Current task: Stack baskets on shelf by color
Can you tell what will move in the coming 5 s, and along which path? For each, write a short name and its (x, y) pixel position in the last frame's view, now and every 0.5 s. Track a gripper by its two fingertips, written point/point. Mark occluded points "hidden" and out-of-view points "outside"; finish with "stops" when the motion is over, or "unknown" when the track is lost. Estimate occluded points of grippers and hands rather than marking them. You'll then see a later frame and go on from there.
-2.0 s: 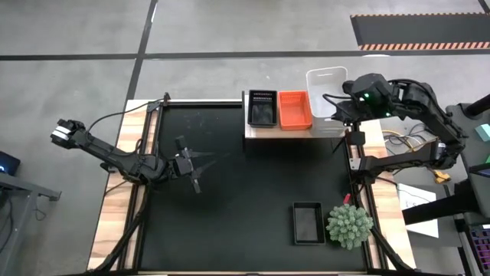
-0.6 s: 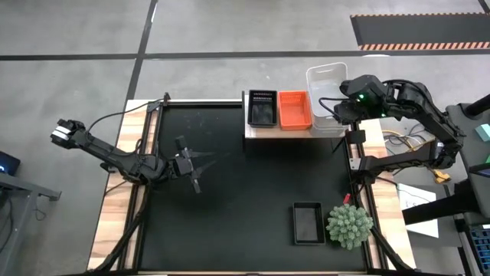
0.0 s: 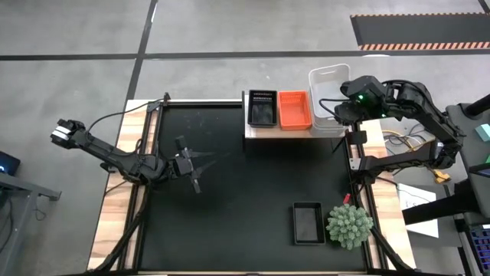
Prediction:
white plastic basket: (331, 94) (330, 102) (331, 106) (332, 97) (331, 101) stops
left gripper: (214, 153)/(217, 160) (214, 153)/(217, 160) (214, 153)/(217, 160) (214, 153)/(217, 160) (214, 153)/(217, 160) (214, 154)/(217, 161) (214, 154)/(217, 161) (214, 154)/(217, 161) (222, 162)/(224, 169) (232, 172)/(234, 179) (239, 176)/(240, 184)
right gripper: (347, 98)/(350, 98) (347, 104)/(350, 104) (347, 106)/(350, 106) (348, 102)/(351, 102) (346, 105)/(351, 105) (340, 109)/(348, 109) (328, 115)/(336, 112) (324, 118)/(332, 114) (316, 126)/(321, 120) (300, 145)/(305, 139) (289, 158)/(293, 152)

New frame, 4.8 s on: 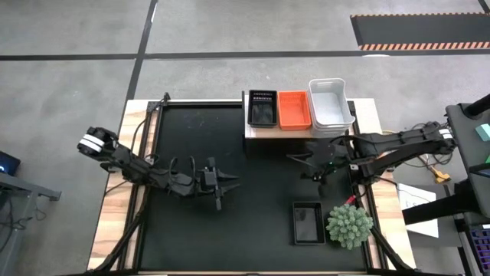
black plastic basket: (309, 223) (309, 223) (309, 223) (309, 223) (309, 223) (309, 223) (309, 223) (309, 223) (303, 221) (292, 213) (264, 186)
left gripper: (239, 177)/(240, 185) (239, 175)/(240, 183) (239, 174)/(240, 182) (239, 174)/(240, 182) (239, 174)/(240, 182) (239, 174)/(240, 182) (239, 174)/(240, 182) (239, 174)/(240, 182) (239, 174)/(240, 182) (234, 167)/(235, 175) (217, 156)/(219, 164)
right gripper: (290, 157)/(294, 151) (287, 159)/(291, 153) (284, 163)/(288, 156) (286, 174)/(289, 167) (290, 196)/(290, 189) (299, 218)/(296, 211) (308, 234)/(303, 230) (310, 243)/(308, 240) (306, 242)/(304, 240) (297, 233)/(296, 231) (273, 207)/(272, 205)

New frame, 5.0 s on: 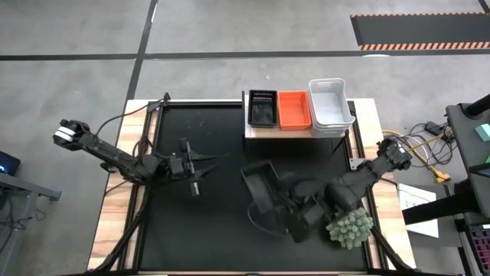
black plastic basket: (264, 186) (250, 129) (263, 102) (265, 99) (264, 103) (263, 105) stops
left gripper: (217, 156)/(219, 164) (214, 156)/(216, 163) (214, 156)/(216, 163) (214, 156)/(216, 163) (214, 156)/(216, 163) (214, 156)/(216, 163) (214, 156)/(216, 163) (214, 156)/(216, 163) (214, 156)/(216, 163) (212, 157)/(214, 165) (206, 165)/(206, 173)
right gripper: (273, 207)/(272, 205) (253, 150)/(253, 147) (260, 122)/(261, 119) (263, 119)/(263, 116) (262, 122)/(263, 118) (262, 124)/(262, 119) (259, 124)/(261, 119) (253, 119)/(258, 114) (255, 121)/(261, 115) (257, 124)/(262, 118) (260, 137)/(264, 131)

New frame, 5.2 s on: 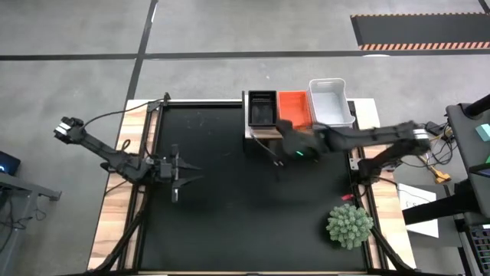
left gripper: (203, 169)/(203, 176) (196, 167)/(196, 174) (188, 162)/(188, 169) (187, 161)/(187, 169) (188, 163)/(188, 170) (191, 165)/(191, 172) (192, 166)/(192, 174) stops
right gripper: (261, 142)/(265, 136) (288, 160)/(289, 155) (304, 160)/(305, 158) (317, 155)/(318, 153) (317, 157)/(318, 155) (311, 158)/(312, 156) (311, 152)/(312, 150) stops

